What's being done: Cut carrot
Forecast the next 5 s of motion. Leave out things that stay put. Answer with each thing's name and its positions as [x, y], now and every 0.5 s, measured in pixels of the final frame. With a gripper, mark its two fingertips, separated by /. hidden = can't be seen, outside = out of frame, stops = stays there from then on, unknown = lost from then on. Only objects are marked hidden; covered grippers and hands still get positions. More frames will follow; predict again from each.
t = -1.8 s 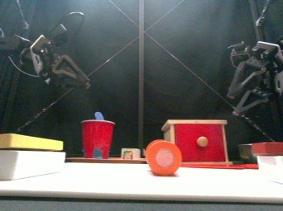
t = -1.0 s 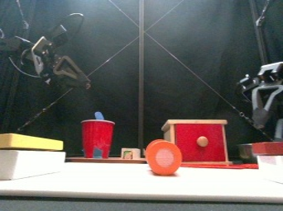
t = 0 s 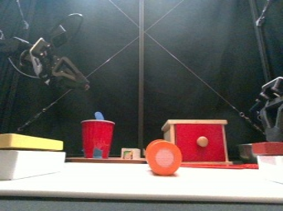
red plastic knife: [225, 166] [220, 160] [215, 154] [218, 152] [203, 113] [199, 112] [195, 111] [193, 111] [193, 110] [194, 110] [186, 113]
orange toy carrot piece: [164, 158] [164, 158] [164, 158] [157, 157] [167, 158] stops
orange toy carrot piece: [158, 154] [158, 154] [158, 154] [152, 154] [160, 154] stops
robot's left gripper: [87, 87]/[85, 79] [86, 88]/[84, 81] [86, 88]/[83, 81] [86, 88]/[84, 81] [100, 77]/[97, 69] [131, 84]/[130, 63] [156, 108]/[163, 88] [161, 113]/[170, 90] [162, 112]/[170, 92] [164, 108]/[166, 103] [148, 109]/[149, 104]
robot's right gripper: [276, 144]/outside [265, 147]/outside [280, 159]/outside [275, 137]/[281, 143] [253, 109]/[257, 115] [240, 108]/[244, 113] [239, 107]/[242, 112] [239, 107]/[242, 112] [239, 107]/[242, 113] [239, 106]/[242, 112] [249, 90]/[253, 114]

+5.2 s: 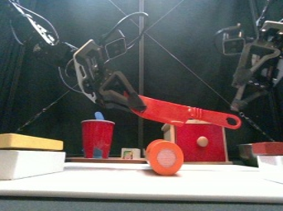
red plastic knife: [180, 114] [185, 102] [185, 101] [184, 100] [179, 109] [174, 119] [179, 123] [175, 134] [173, 137] [171, 136] [182, 132]
robot's left gripper: [143, 105]/[143, 101] [145, 97]/[144, 93] [145, 95]/[144, 92] [145, 95]/[144, 92] [136, 110]/[134, 107] [129, 122]/[125, 119] [130, 126]/[126, 123] [124, 142]/[120, 141] [117, 164]/[113, 165] [118, 148]/[113, 148] [131, 103]/[126, 101]
robot's right gripper: [240, 83]/[237, 105] [226, 72]/[216, 94] [236, 82]/[224, 102] [229, 101]/[224, 111] [225, 112]/[223, 114] [227, 119]/[225, 121] [234, 122]/[232, 124] [234, 136]/[232, 137] [235, 158]/[232, 159] [229, 153]/[226, 153] [222, 121]/[220, 122]

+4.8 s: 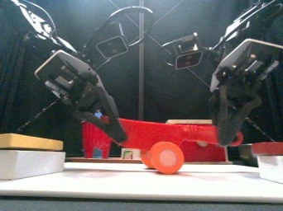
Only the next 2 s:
red plastic knife: [171, 135] [198, 129] [225, 127] [249, 144] [267, 158]
orange toy carrot piece: [167, 158] [174, 158] [179, 158] stops
robot's left gripper: [121, 134]/[117, 133] [140, 84]/[131, 77] [143, 87]/[136, 76] [136, 80]/[129, 67] [120, 87]/[112, 74]
robot's right gripper: [227, 144]/[225, 145] [225, 112]/[223, 113] [272, 112]/[271, 114] outside outside

